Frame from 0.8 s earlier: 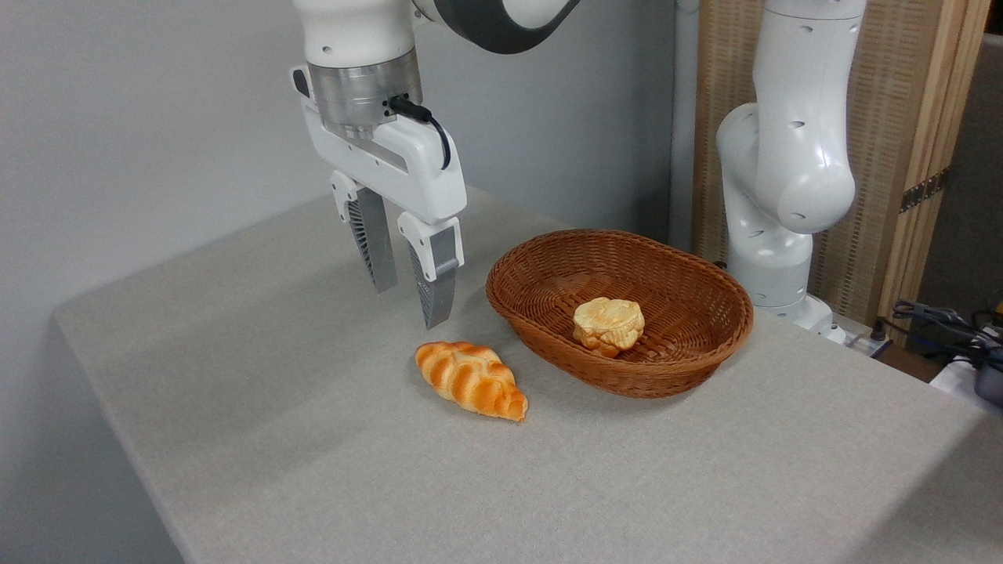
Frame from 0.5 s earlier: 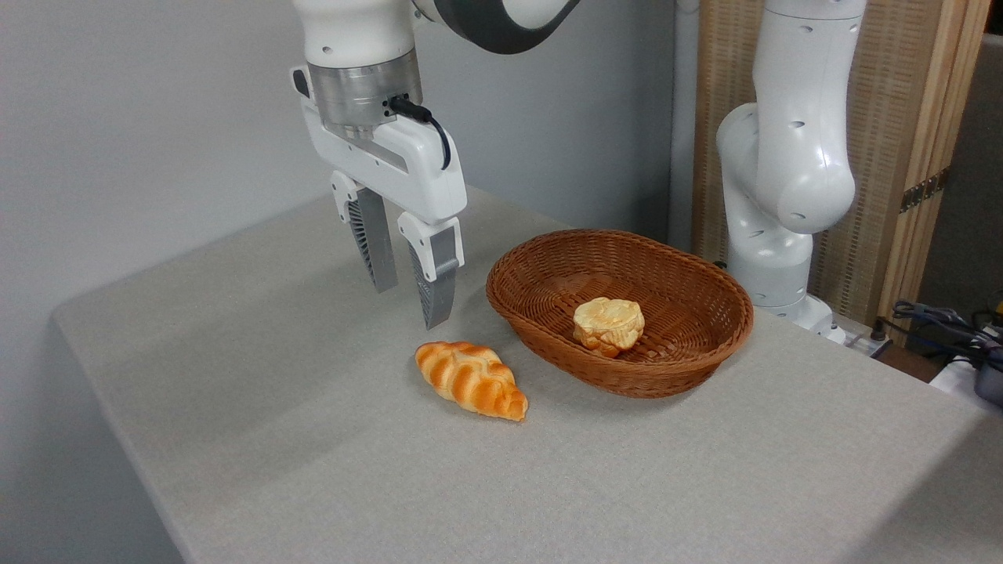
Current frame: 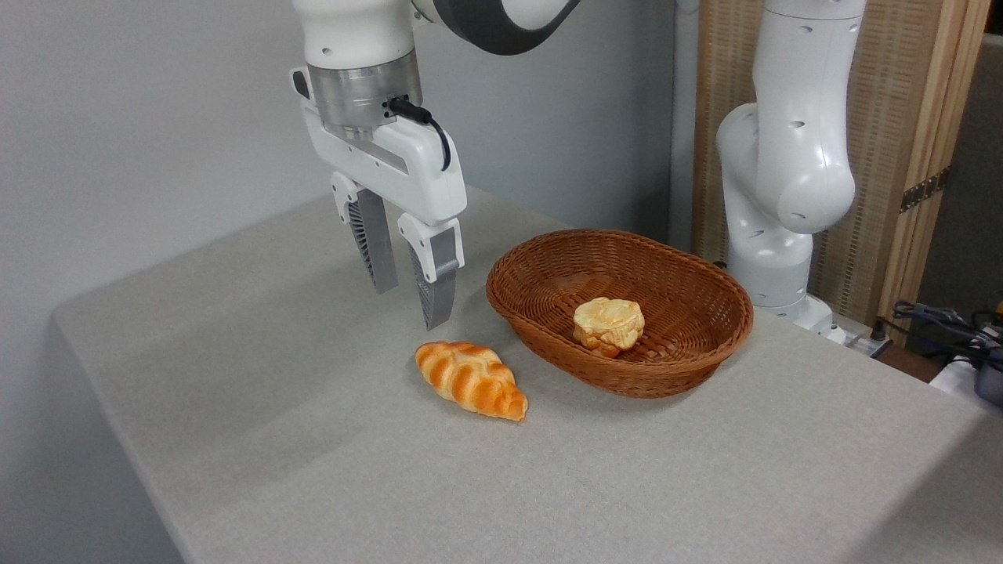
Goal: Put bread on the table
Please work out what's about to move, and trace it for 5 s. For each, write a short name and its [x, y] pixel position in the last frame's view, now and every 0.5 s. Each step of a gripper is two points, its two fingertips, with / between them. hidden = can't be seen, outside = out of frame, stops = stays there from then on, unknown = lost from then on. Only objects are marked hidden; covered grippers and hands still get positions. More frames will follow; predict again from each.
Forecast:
robot gripper: [386, 290]/[434, 326] [386, 290]/[434, 327] [387, 290]/[434, 327] [389, 290]/[436, 327] [407, 291]/[452, 326] [469, 295]/[503, 329] [532, 300]/[554, 332] [580, 305]/[594, 336] [601, 310]/[610, 343] stops

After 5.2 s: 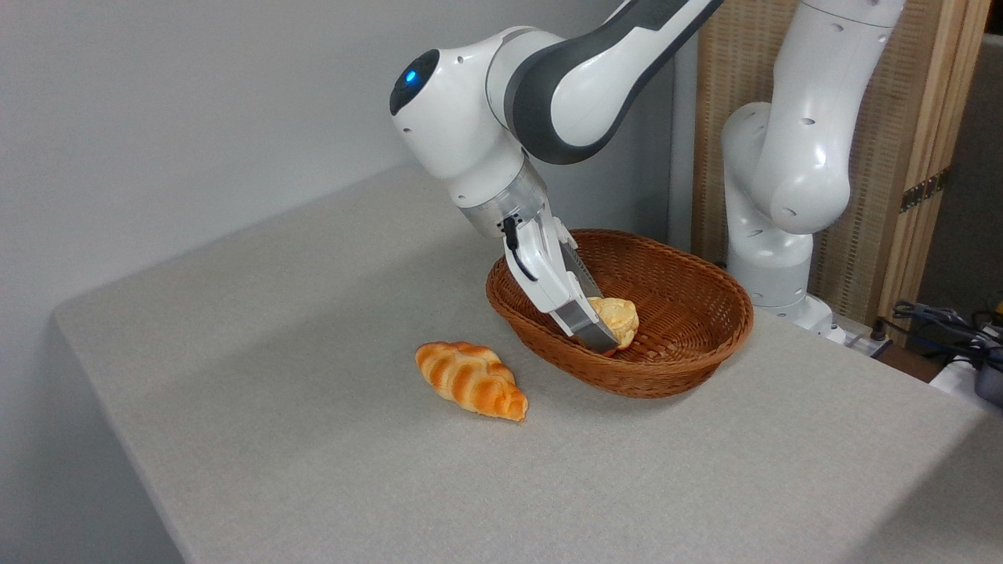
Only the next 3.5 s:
round golden bread bun: [603, 326] [600, 324] [548, 316] [496, 309] [436, 336] [397, 367] [390, 374] [390, 376]
robot gripper: [605, 313]/[610, 349] [602, 313]/[607, 343] [549, 306]/[553, 333] [496, 298]/[499, 322] [436, 325]/[438, 350] [399, 358]/[396, 385] [379, 349]/[385, 379] [349, 307]/[383, 346]

